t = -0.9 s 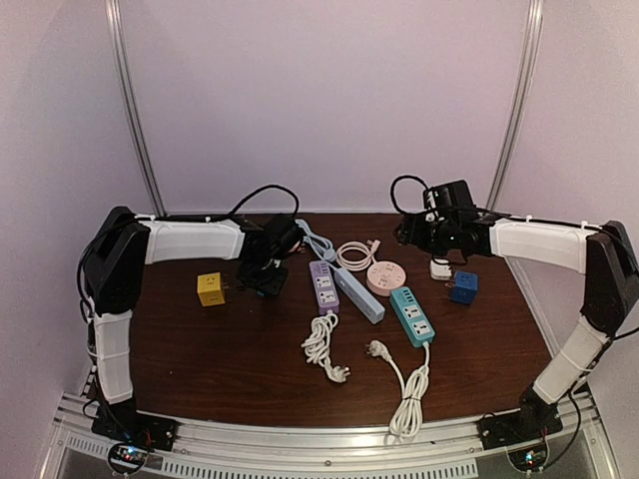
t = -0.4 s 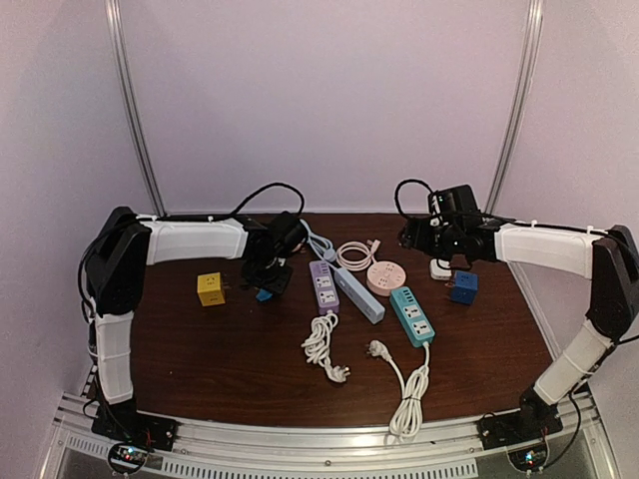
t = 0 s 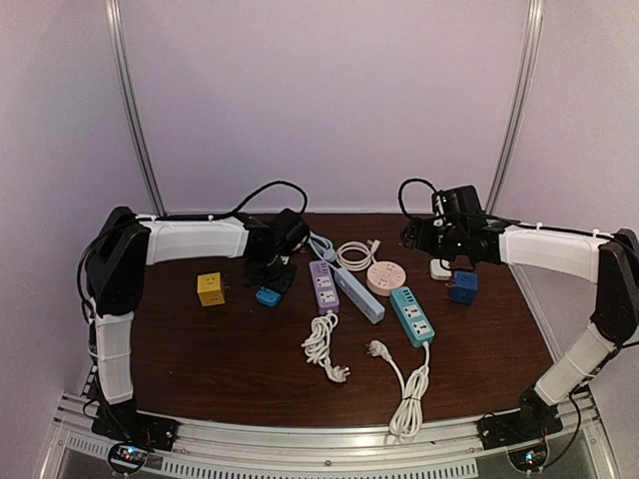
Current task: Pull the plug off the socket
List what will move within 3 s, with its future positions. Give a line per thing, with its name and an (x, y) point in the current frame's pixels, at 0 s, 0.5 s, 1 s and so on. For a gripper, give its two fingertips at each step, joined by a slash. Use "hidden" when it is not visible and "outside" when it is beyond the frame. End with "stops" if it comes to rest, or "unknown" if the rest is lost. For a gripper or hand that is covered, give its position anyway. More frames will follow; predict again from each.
robot's left gripper: (267, 280)/(283, 286) (256, 237)/(292, 245) (196, 224)/(232, 222) (142, 243)/(178, 240) (136, 259)/(171, 259) stops
robot's right gripper: (402, 235)/(429, 244) (417, 229)/(451, 239) (434, 223)/(469, 229) (482, 246)/(515, 256) (499, 257)/(532, 268) (482, 259)/(516, 262) (486, 253)/(520, 257)

